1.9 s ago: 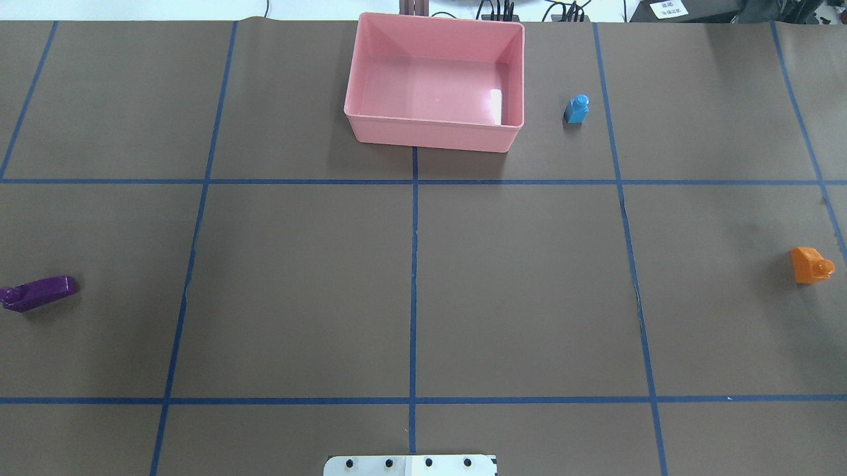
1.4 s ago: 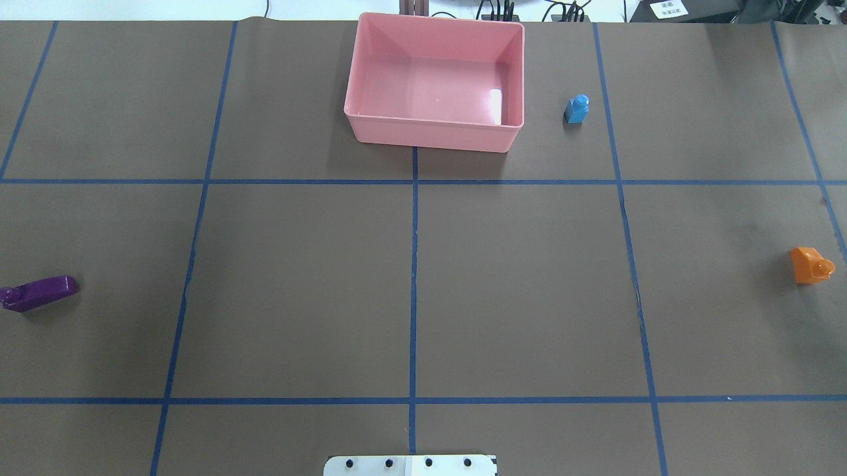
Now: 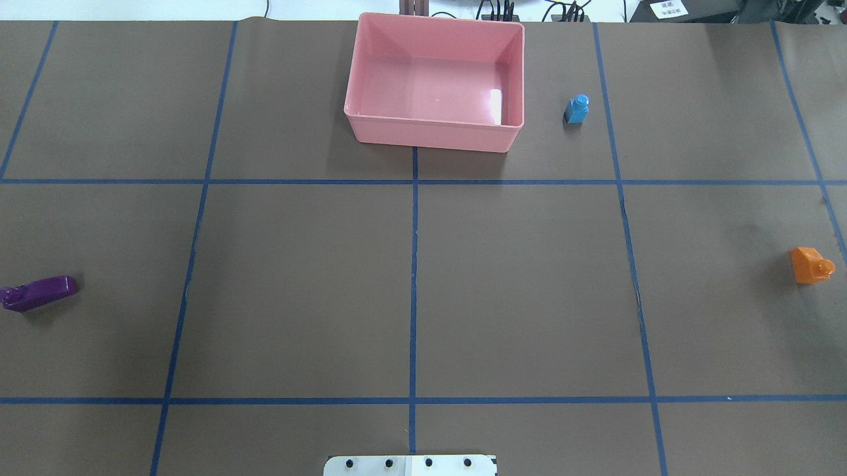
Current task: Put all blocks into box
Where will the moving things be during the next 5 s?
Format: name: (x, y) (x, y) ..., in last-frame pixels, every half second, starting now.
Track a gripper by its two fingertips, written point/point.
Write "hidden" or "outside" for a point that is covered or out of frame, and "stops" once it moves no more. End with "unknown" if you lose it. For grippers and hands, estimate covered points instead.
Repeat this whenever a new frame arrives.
purple block: (38, 292) (38, 292) (38, 292) (39, 290) (41, 287) (43, 284) (96, 240) (209, 185) (334, 131) (397, 101) (433, 89)
robot's left gripper: outside outside (1, 250)/(11, 293) (8, 269)/(16, 311) (13, 275)/(21, 314) (24, 284)/(28, 302) (65, 257)/(74, 269) (194, 177)/(209, 182) (336, 130)/(353, 129) (384, 100)/(403, 99) (380, 81)/(415, 79)
robot's right gripper: outside outside outside outside outside outside outside (841, 171)/outside (819, 176)/outside (776, 167)/(816, 151) (691, 159)/(731, 148)

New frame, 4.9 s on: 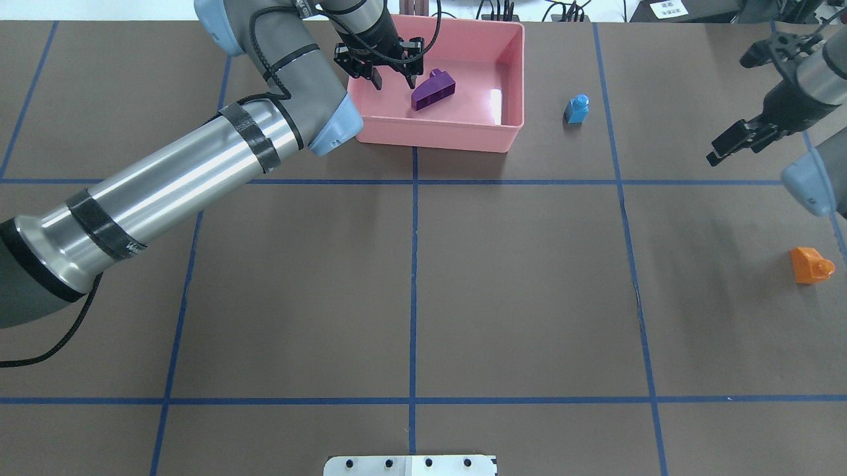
small blue block: (577, 108) (577, 108) (577, 108) (578, 104) (581, 97) (583, 90) (550, 78) (509, 65) (487, 83) (492, 114) (492, 114)
robot's left gripper: (383, 84)/(410, 83) (373, 64)/(423, 57) (311, 91)/(359, 83) (292, 102)/(339, 95) (291, 103)/(339, 97) (290, 103)/(338, 96) (265, 110)/(311, 105) (213, 136)/(258, 137) (183, 157)/(232, 157) (153, 179)/(206, 177) (121, 201)/(176, 199)
robot's right gripper: (707, 161)/(747, 149) (637, 139)/(678, 133) (583, 110)/(627, 107) (559, 97)/(603, 95) (557, 103)/(595, 102) (569, 99)/(586, 100) (558, 44)/(577, 46) (488, 57)/(507, 61) (464, 54)/(493, 61) (501, 53)/(548, 67) (649, 99)/(696, 111)

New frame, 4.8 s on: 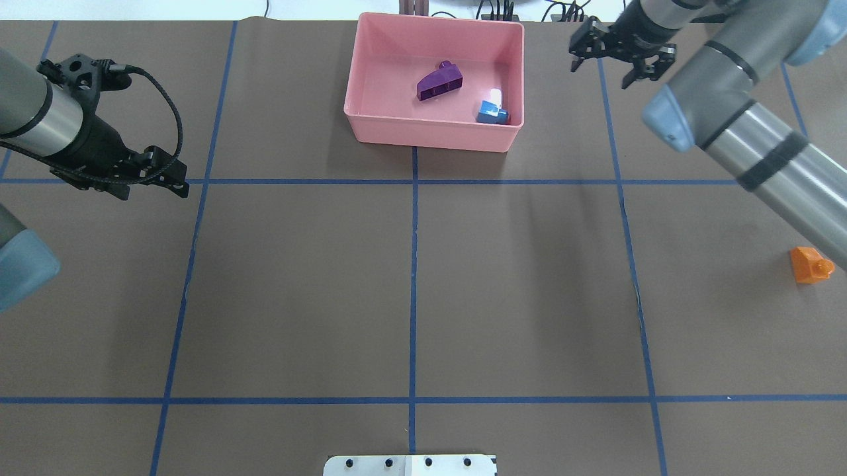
orange block: (811, 266) (811, 266) (811, 266) (811, 266) (811, 266) (755, 226) (642, 140) (549, 87) (491, 85) (463, 89) (459, 98)
robot's left gripper: (132, 194)/(186, 192) (118, 206)/(173, 202) (115, 210)/(171, 205) (110, 215)/(166, 210) (100, 237)/(157, 230) (75, 286)/(134, 282) (58, 305)/(117, 305) outside/(54, 331) outside outside/(1, 395) outside/(31, 435)
robot's right gripper: (575, 70)/(622, 85) (728, 151)/(777, 159) (799, 223)/outside (790, 247)/(842, 251) (780, 261)/(828, 263) (751, 230)/(770, 231) (631, 117)/(651, 120) (524, 57)/(543, 62) (469, 64)/(486, 69) (449, 82)/(474, 89) (438, 69)/(483, 83)

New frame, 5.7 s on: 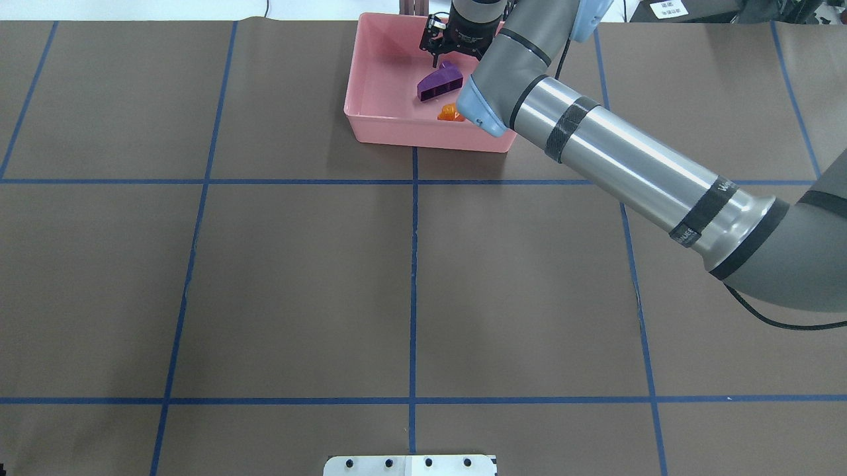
long blue block: hidden hidden hidden hidden hidden hidden hidden (165, 430) (225, 338) (276, 197) (329, 99)
robot's left gripper: outside outside outside outside outside outside outside (148, 429)/(165, 421) (204, 318)/(221, 310) (244, 177)/(260, 168) (316, 59)/(331, 48)
robot's right gripper: (438, 64)/(484, 77) (459, 16)/(507, 34) (525, 8)/(577, 25) (637, 46)/(694, 53) (685, 66)/(744, 72) (752, 128)/(814, 131) (822, 178)/outside outside outside outside outside

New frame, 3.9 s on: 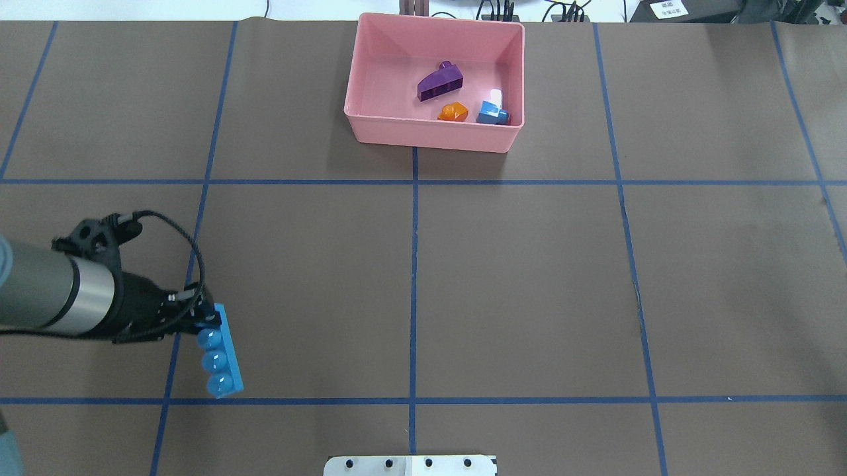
long blue block: (220, 352) (271, 211) (324, 104) (379, 54) (407, 48) (410, 60) (406, 80) (402, 98) stops
robot's left gripper: (201, 330)/(218, 322) (237, 192)/(253, 184) (309, 67)/(324, 56) (360, 30)/(371, 17) (380, 39)/(390, 26) (385, 41)/(396, 27) (384, 35)/outside (388, 29)/outside (390, 29)/outside stops

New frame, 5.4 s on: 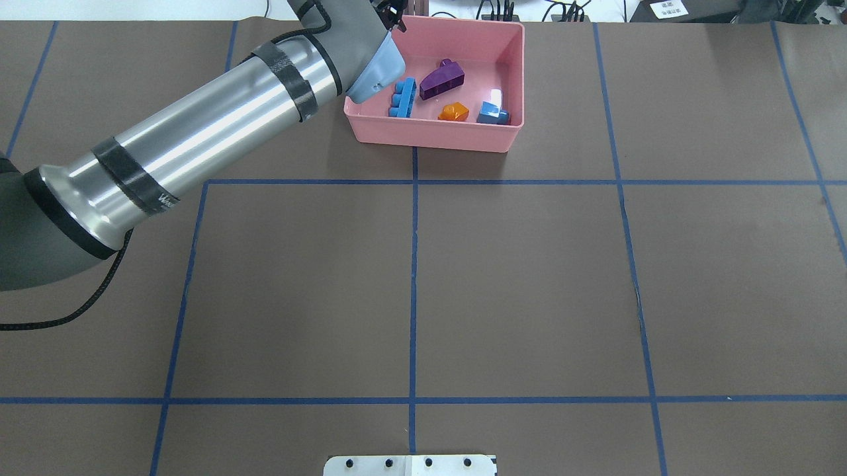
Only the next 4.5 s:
green block: hidden hidden hidden hidden hidden hidden (671, 117) (546, 77) (490, 70) (468, 90)
robot's left gripper: (401, 25)/outside (402, 23)/outside (402, 22)/outside (397, 12)/outside (347, 13)/outside (232, 45)/(281, 25) (219, 62)/(271, 49) (221, 68)/(273, 56) (212, 72)/(264, 61) (165, 96)/(217, 92)
robot's right gripper: outside outside outside outside outside (777, 208)/(794, 213) (655, 119)/(675, 124) (529, 79)/(549, 84) (479, 72)/(496, 76) (471, 43)/(515, 56)

